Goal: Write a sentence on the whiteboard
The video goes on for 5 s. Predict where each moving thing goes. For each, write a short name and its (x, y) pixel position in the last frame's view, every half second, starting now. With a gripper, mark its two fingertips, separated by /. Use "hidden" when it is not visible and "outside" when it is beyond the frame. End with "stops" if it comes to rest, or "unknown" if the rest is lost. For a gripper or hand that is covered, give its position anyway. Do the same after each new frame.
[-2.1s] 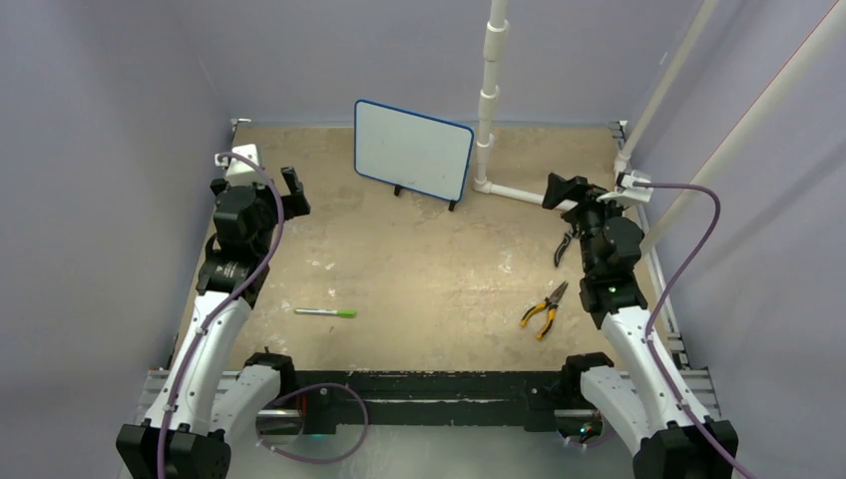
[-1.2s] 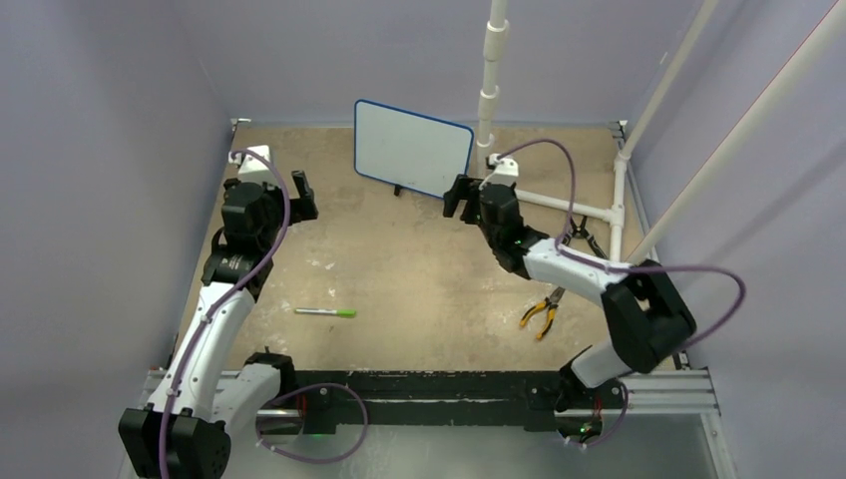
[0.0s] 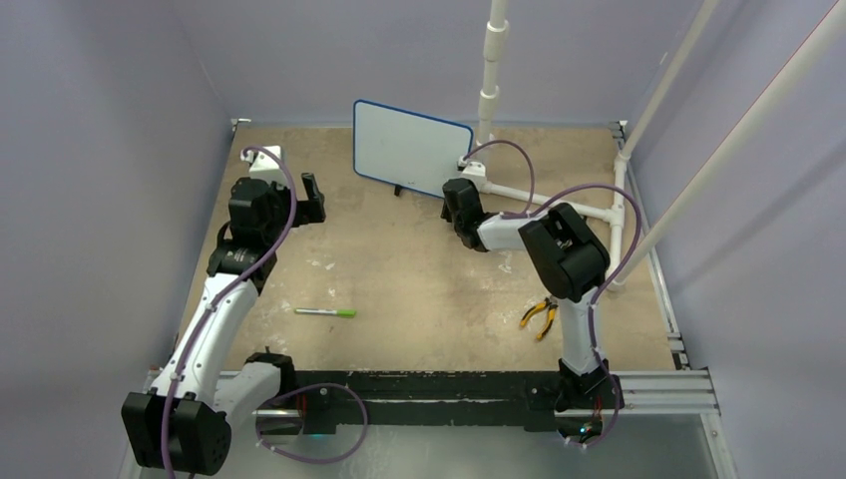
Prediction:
blue-framed whiteboard: (411, 151) (413, 177) (415, 203) (416, 214) (417, 214) (422, 214) (430, 215) (437, 216) stops
robot's left gripper: (279, 197)/(321, 195) (286, 197)/(328, 197) (307, 201)/(344, 202) (331, 223)/(359, 219) (347, 223)/(375, 222) (359, 222)/(390, 225) (376, 222)/(405, 228) (350, 224)/(386, 226) (287, 205)/(328, 200) (258, 214)/(301, 204) (258, 214)/(301, 204)
robot's right gripper: (447, 202)/(455, 203) (459, 215)/(461, 215) (468, 246)/(469, 246) (457, 259)/(485, 258) (466, 244)/(497, 244) (468, 244)/(499, 244) (466, 246)/(497, 245) (464, 246)/(494, 242) (419, 277)/(441, 259) (334, 322)/(348, 304) (320, 320)/(330, 305)

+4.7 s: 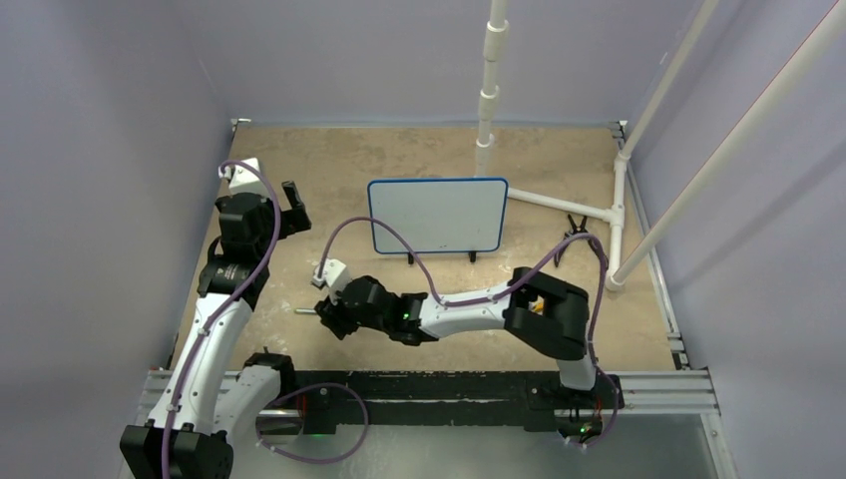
white marker pen: (322, 312) (322, 312) hidden hidden (382, 230) (399, 224) (400, 230) (400, 236) (408, 254) (429, 298) (433, 311)
green marker cap: hidden hidden hidden hidden (388, 259) (401, 255) (400, 261) (397, 264) (399, 274) (415, 311) (418, 325)
robot's left gripper: (258, 214)/(301, 204) (258, 214)/(302, 204) (265, 212)/(307, 205) (309, 206)/(343, 213) (346, 237)/(365, 251) (378, 253)/(389, 269) (404, 268)/(411, 274) (411, 265)/(412, 266) (403, 281)/(404, 284) (420, 316)/(420, 319) (424, 330)/(424, 333)
robot's right gripper: (322, 320)/(335, 303) (321, 314)/(328, 303) (334, 310)/(334, 310) (368, 262)/(368, 262) (386, 235)/(386, 234) (400, 229)/(400, 229) (392, 239)/(392, 239) (403, 250)/(410, 250) (435, 250)/(464, 241) (432, 274)/(456, 259) (431, 308)/(436, 301)

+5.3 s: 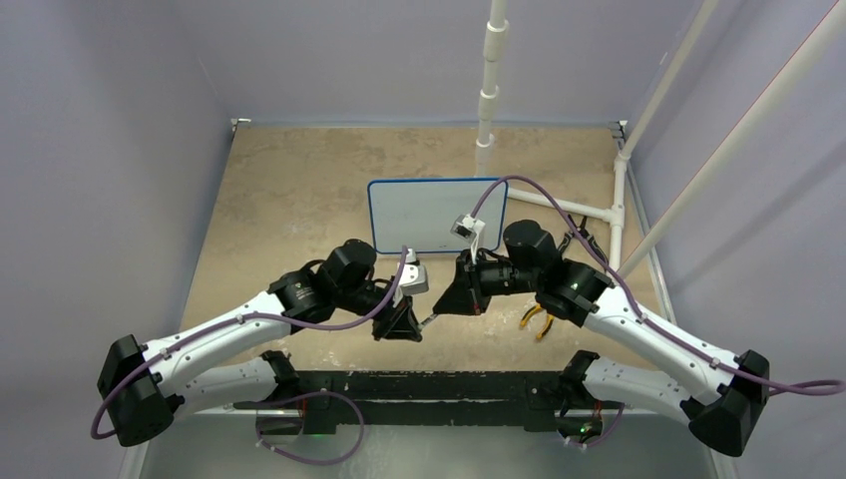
white marker pen: (435, 315) (444, 302) (461, 290) (486, 279) (480, 264) (474, 251) (463, 246) (441, 240) (418, 224) (404, 218) (400, 218)
green marker cap: (418, 328) (423, 314) (428, 305) (414, 315) hidden hidden (354, 287) stops
robot's left gripper: (422, 332)/(422, 335) (429, 312)/(429, 316) (434, 307)/(434, 311) (413, 307)/(415, 310) (375, 288)/(378, 288) (353, 285)/(375, 287) (343, 222)/(377, 227) (344, 190)/(370, 199) (367, 191)/(378, 197) stops
robot's right gripper: (434, 308)/(434, 307) (445, 287)/(446, 285) (462, 280)/(464, 278) (489, 268)/(491, 265) (480, 257)/(482, 256) (476, 249)/(478, 248) (471, 241)/(473, 240) (437, 238)/(439, 237) (415, 219)/(418, 218) (402, 215)/(405, 214) (395, 214)/(397, 213)

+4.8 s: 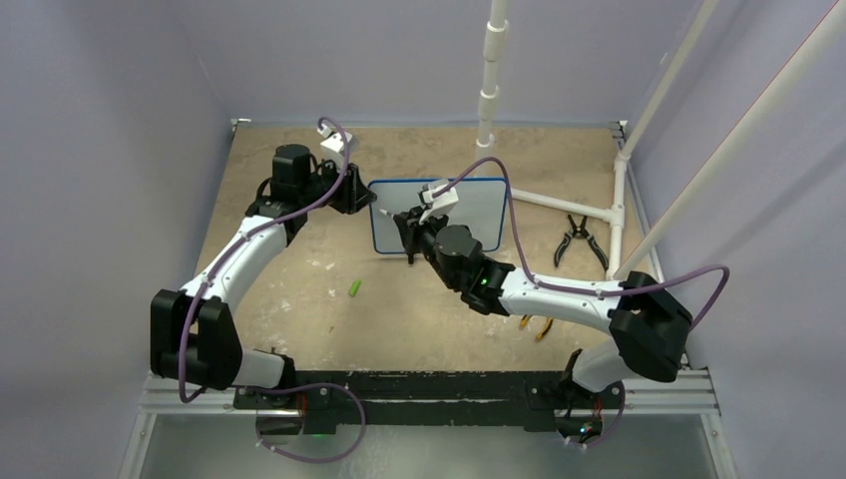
robot's right gripper: (396, 214)/(399, 213) (394, 213)/(396, 212) (396, 213)/(398, 212) (396, 208)/(398, 207) (398, 203)/(401, 202) (401, 205)/(404, 204) (405, 212)/(408, 212) (408, 207)/(411, 206) (408, 204)/(411, 203) (412, 201)/(415, 200) (409, 209)/(412, 209)

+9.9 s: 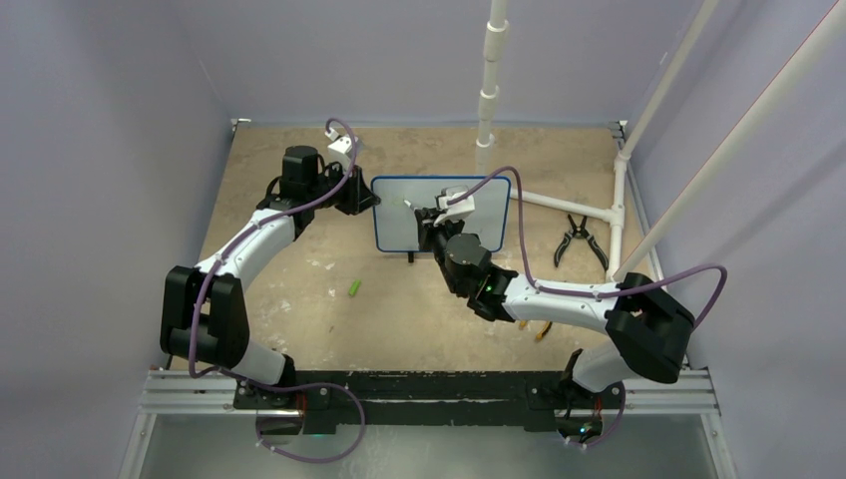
white marker pen: (416, 212) (420, 213) (423, 212) (426, 216) (428, 220) (429, 214) (430, 211) (434, 211) (455, 211) stops
robot's left gripper: (376, 197)/(379, 199) (376, 197)/(379, 199) (376, 197)/(380, 198) (376, 197)/(380, 198) (376, 197)/(380, 198) (376, 197)/(380, 198) (376, 197)/(380, 198) (368, 197)/(382, 203) (360, 175)/(384, 188) (377, 167)/(402, 183) (375, 173)/(398, 187)
robot's right gripper: (419, 207)/(422, 207) (420, 211)/(423, 211) (425, 205)/(428, 205) (426, 207)/(429, 207) (429, 215)/(432, 215) (430, 208)/(433, 208) (431, 205)/(434, 204) (431, 201)/(434, 200) (460, 208)/(463, 207) (455, 207)/(458, 206) (451, 203)/(453, 202)

